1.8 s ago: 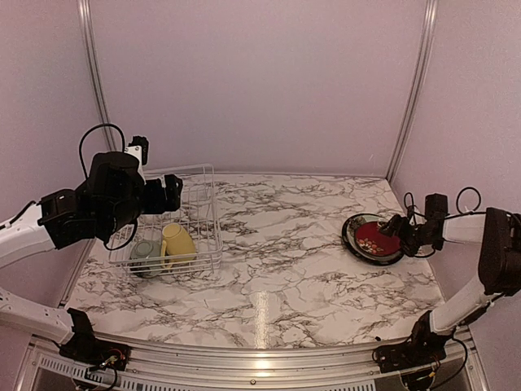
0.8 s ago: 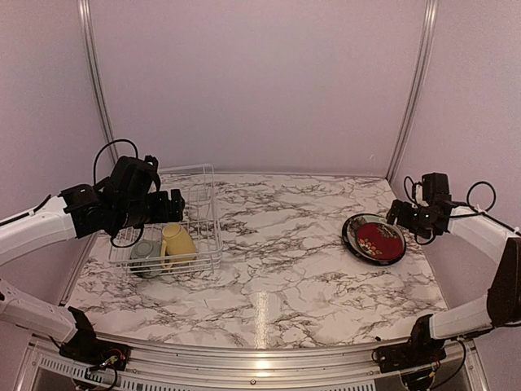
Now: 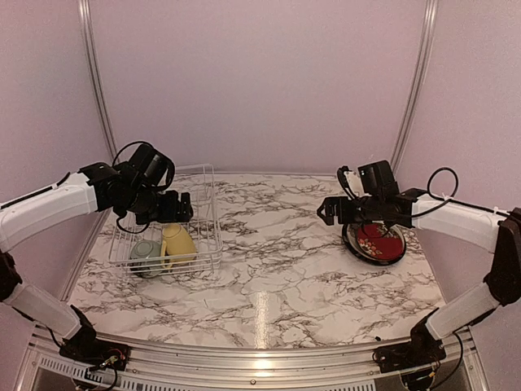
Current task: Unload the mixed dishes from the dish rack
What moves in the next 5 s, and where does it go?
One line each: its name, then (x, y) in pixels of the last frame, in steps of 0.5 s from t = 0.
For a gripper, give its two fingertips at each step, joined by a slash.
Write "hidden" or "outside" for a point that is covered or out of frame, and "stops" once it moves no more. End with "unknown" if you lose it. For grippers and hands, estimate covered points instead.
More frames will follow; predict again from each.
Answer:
yellow mug: (177, 245) (177, 245) (177, 245) (177, 245) (178, 246) (175, 239) (173, 221) (197, 194) (217, 185) (224, 190) (243, 200)
robot's left gripper: (159, 216)/(191, 214) (156, 226)/(186, 226) (158, 231)/(186, 234) (159, 236)/(187, 240) (164, 237)/(187, 240) (160, 232)/(183, 235) (156, 212)/(180, 212) (181, 183)/(197, 173) (205, 188)/(213, 173) (213, 194)/(219, 179) (215, 193)/(220, 178)
robot's right gripper: (319, 212)/(346, 211) (316, 211)/(341, 210) (319, 206)/(345, 206) (314, 210)/(337, 209) (314, 210)/(337, 210) (313, 210)/(336, 210) (311, 211)/(334, 212) (284, 201)/(298, 206) (242, 185)/(245, 194) (230, 180)/(227, 187) (229, 182)/(228, 183)

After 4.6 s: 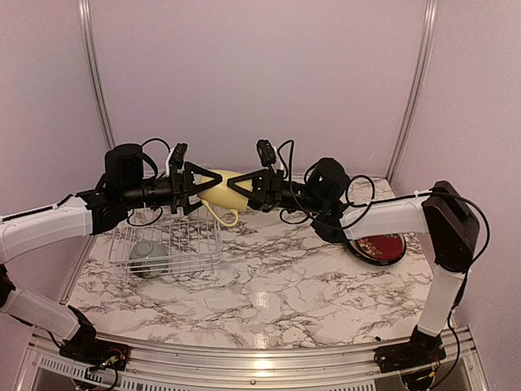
yellow mug: (225, 192) (250, 203) (275, 214) (319, 232) (348, 257) stops
robot's left gripper: (213, 194)/(220, 179) (215, 195)/(221, 180) (192, 196)/(209, 181) (177, 195)/(200, 183) (175, 197)/(198, 186) (171, 200)/(195, 190) (164, 204)/(191, 196) (138, 225)/(170, 221) (126, 240)/(159, 239) (128, 249)/(158, 250) (133, 249)/(157, 250)
robot's right gripper: (229, 182)/(227, 187) (230, 184)/(229, 185) (268, 205)/(268, 206) (310, 232)/(312, 232) (335, 264)/(337, 264) (336, 268)/(339, 267) (332, 263)/(343, 259) (328, 243)/(343, 238) (321, 207)/(342, 200) (325, 182)/(348, 176) (320, 185)/(343, 180)

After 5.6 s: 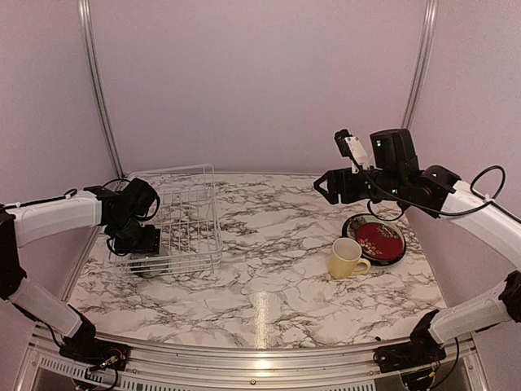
pale green bowl: (148, 258) (149, 257) (152, 256) (158, 242) (168, 216) (173, 190) (181, 186) (203, 186) (244, 182) (296, 210) (308, 224)
robot's left gripper: (133, 251)/(157, 251) (136, 247)/(154, 247) (136, 247)/(153, 247) (142, 232)/(159, 230) (150, 204)/(167, 200) (152, 184)/(167, 177) (161, 181)/(175, 173) (163, 181)/(177, 171) (140, 178)/(163, 162) (140, 186)/(164, 172) (143, 188)/(167, 173)
robot's right gripper: (315, 185)/(338, 180) (313, 192)/(335, 187) (308, 193)/(330, 189) (276, 199)/(293, 200) (230, 197)/(242, 203) (197, 181)/(204, 190) (184, 179)/(185, 187) (188, 185)/(188, 186) (234, 184)/(235, 184) (283, 220)/(285, 220) (300, 234)/(301, 233)

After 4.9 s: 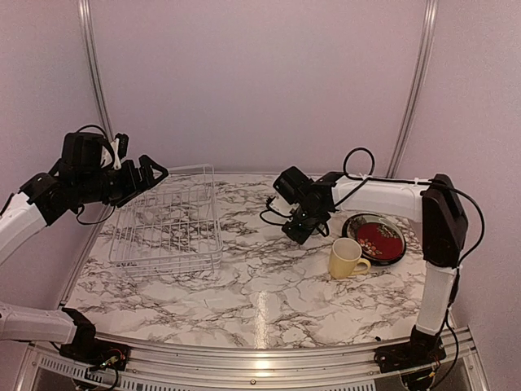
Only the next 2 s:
robot's left gripper: (143, 188)/(167, 173) (143, 189)/(166, 174) (139, 187)/(163, 172) (126, 177)/(150, 163) (66, 140)/(82, 124)
robot's right gripper: (298, 232)/(299, 231) (305, 244)/(306, 243) (302, 246)/(311, 234) (317, 196)/(343, 178) (423, 126)/(454, 130)

